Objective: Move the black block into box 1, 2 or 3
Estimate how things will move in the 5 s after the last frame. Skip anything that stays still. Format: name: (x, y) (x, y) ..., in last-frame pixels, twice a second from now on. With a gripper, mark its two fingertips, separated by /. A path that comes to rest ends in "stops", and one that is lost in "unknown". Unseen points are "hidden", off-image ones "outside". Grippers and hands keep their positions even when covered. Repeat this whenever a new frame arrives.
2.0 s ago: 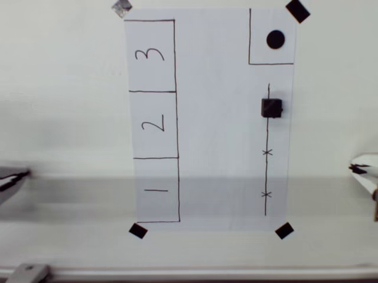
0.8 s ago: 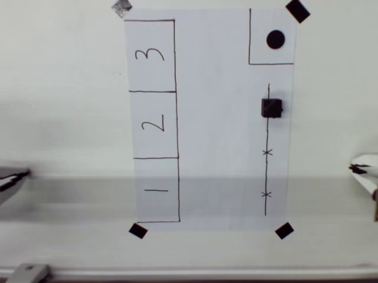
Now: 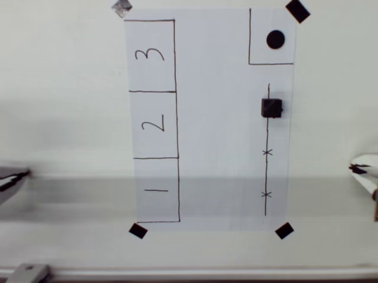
gripper: (352, 169)/(352, 169) (352, 169)/(352, 169) (351, 169)/(352, 167) (354, 178)/(355, 172) (313, 187)/(315, 171) (285, 156)/(292, 125) (286, 129)/(295, 96) (273, 115)/(278, 73) (271, 130)/(272, 89) (278, 132)/(278, 93) (272, 134)/(271, 96)

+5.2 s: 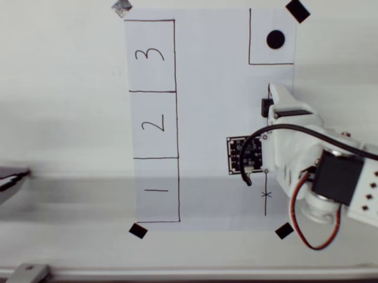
black block: (272, 108) (272, 108) (272, 108) (272, 118) (249, 142) (214, 167) (181, 183) (159, 193) (154, 196) (153, 200) (151, 194)
gripper: (271, 135)/(271, 96) (269, 132)/(269, 94) (269, 132)/(268, 99) (269, 132)/(268, 120) (243, 155)/(244, 143) (214, 188)/(215, 176) (177, 206)/(177, 194) (159, 204)/(159, 192) (156, 209)/(156, 198) (157, 213)/(156, 197) (158, 210)/(158, 186)

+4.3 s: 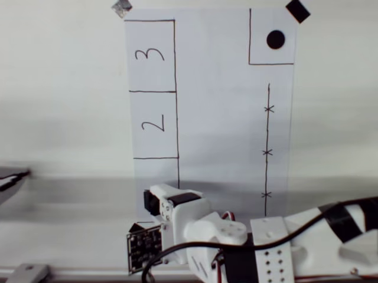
black block: (154, 202) (151, 196) (149, 190) stops
gripper: (157, 213)/(156, 201) (156, 212)/(156, 188) (163, 222)/(163, 198) (200, 240)/(200, 240) (253, 205)/(253, 205) (296, 196)/(296, 196) (315, 188)/(315, 188) (316, 181)/(316, 181) (337, 174)/(337, 173) (352, 170)/(352, 170) (352, 170)/(352, 170)

